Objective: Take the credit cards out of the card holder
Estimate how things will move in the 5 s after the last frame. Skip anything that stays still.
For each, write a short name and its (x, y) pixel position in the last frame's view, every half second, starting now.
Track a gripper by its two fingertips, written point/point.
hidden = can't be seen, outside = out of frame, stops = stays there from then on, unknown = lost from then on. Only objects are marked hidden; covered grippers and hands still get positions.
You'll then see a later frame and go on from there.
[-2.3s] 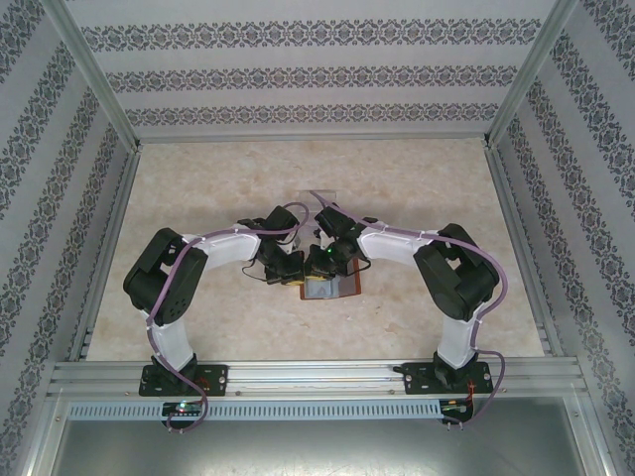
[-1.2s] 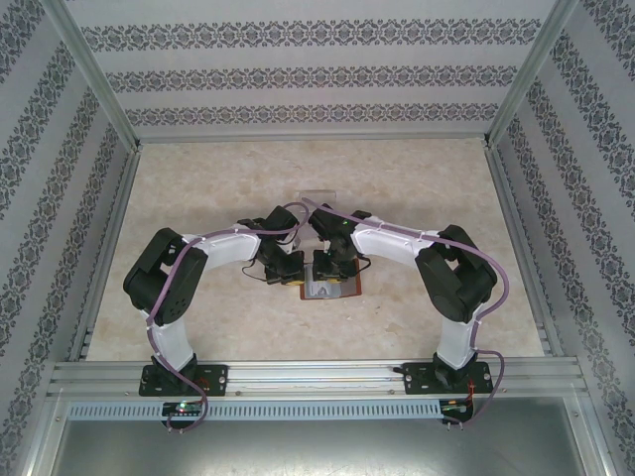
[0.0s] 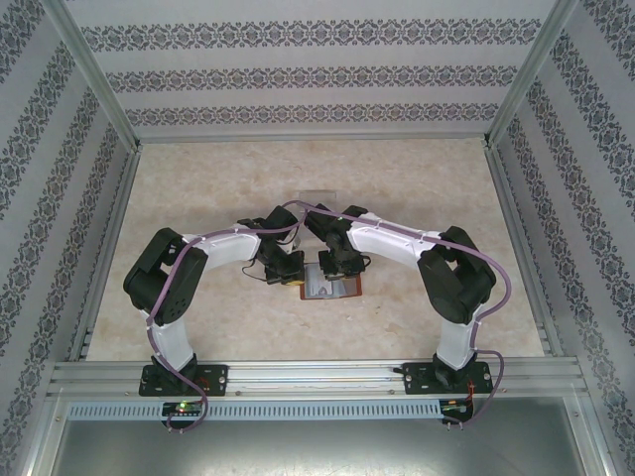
robot's left gripper: (302, 282)/(302, 282) (303, 282)/(303, 282) (305, 281)/(305, 281) (305, 281)/(305, 281) (305, 281)/(305, 281) (305, 281)/(305, 281) (303, 277)/(303, 277) (312, 270)/(312, 270) (316, 280)/(316, 280) stops
robot's right gripper: (336, 278)/(341, 277) (341, 276)/(342, 276) (345, 272)/(347, 272) (348, 271)/(353, 271) (353, 277)/(356, 277) (355, 278)/(364, 276) (350, 271)/(359, 270) (334, 274)/(342, 275) (329, 272)/(336, 274) stops

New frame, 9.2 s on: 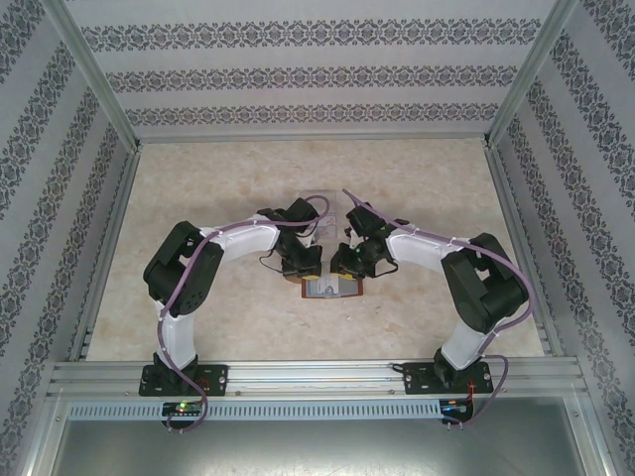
white patterned credit card: (327, 280) (328, 280) (328, 280) (328, 279) (327, 279) (332, 278) (336, 278) (339, 278) (341, 277) (344, 274) (346, 271)
robot's left gripper: (318, 277)/(318, 277) (317, 279)/(317, 279) (317, 280)/(317, 280) (316, 280)/(316, 280) (316, 280)/(316, 280) (316, 280)/(316, 280) (316, 279)/(316, 279) (314, 280)/(314, 280) (313, 280)/(315, 279) (314, 275)/(317, 275) (304, 271)/(307, 271)
robot's right gripper: (333, 273)/(341, 275) (331, 273)/(338, 276) (330, 274)/(337, 277) (331, 276)/(335, 278) (333, 274)/(335, 275) (338, 274)/(340, 274) (343, 272)/(344, 273) (346, 272)/(347, 272) (347, 272)/(348, 272) (347, 269)/(348, 270) (348, 263)/(349, 263)

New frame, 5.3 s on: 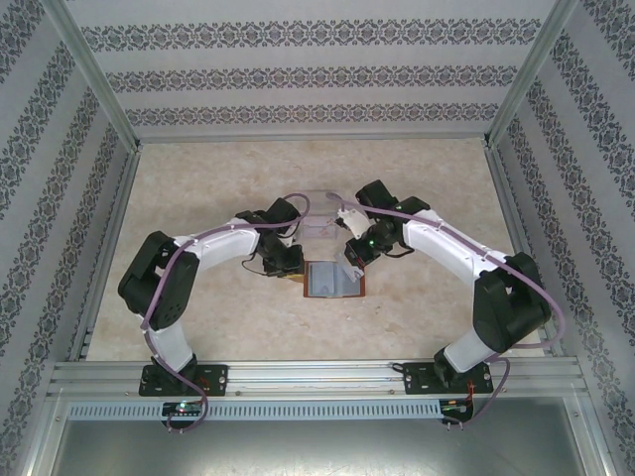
white patterned credit card: (349, 266) (345, 247) (338, 231) (330, 215) (324, 204) (321, 205) (319, 207) (319, 211) stops
robot's left gripper: (297, 275)/(301, 274) (288, 277)/(291, 276) (282, 279)/(285, 278) (279, 277)/(282, 276) (277, 275)/(280, 274) stops
robot's right gripper: (350, 259)/(351, 259) (344, 248)/(344, 248) (335, 230)/(335, 230) (325, 210)/(325, 209) (322, 203)/(322, 202) (320, 203)/(320, 203) (315, 206)/(315, 205) (314, 212)/(314, 212) (317, 218)/(317, 216) (317, 212)/(318, 206) (318, 206)/(318, 199)

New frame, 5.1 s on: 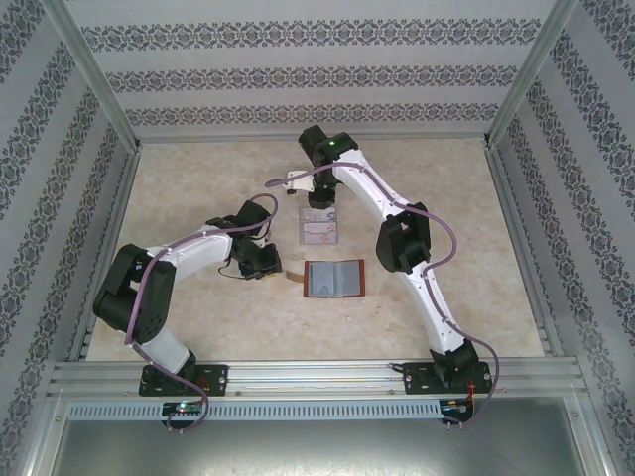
robot's left gripper: (275, 273)/(278, 272) (275, 273)/(278, 272) (276, 272)/(279, 271) (276, 273)/(280, 271) (278, 270)/(281, 269) (287, 259)/(290, 258) (301, 263)/(304, 262) (308, 276)/(309, 276) (307, 283)/(307, 283) stops
robot's right gripper: (318, 205)/(319, 198) (318, 205)/(319, 197) (318, 206)/(318, 197) (318, 211)/(319, 201) (317, 209)/(319, 200) (325, 224)/(327, 223) (326, 240)/(326, 240) (326, 251)/(327, 251) (319, 264)/(321, 265) (315, 274)/(317, 275) (315, 278)/(319, 279)

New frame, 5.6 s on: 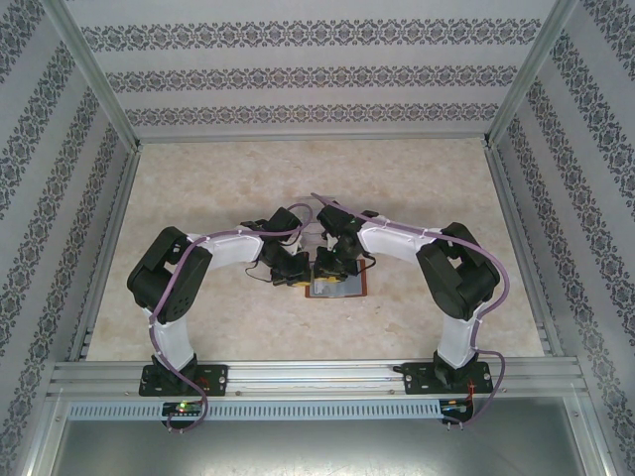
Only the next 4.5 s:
robot's right gripper: (320, 278)/(327, 279) (325, 279)/(337, 279) (333, 276)/(347, 276) (338, 275)/(350, 274) (343, 272)/(343, 272) (347, 273)/(347, 273) (356, 273)/(357, 273) (359, 279)/(364, 279) (361, 279)/(369, 278) (365, 277)/(373, 277)

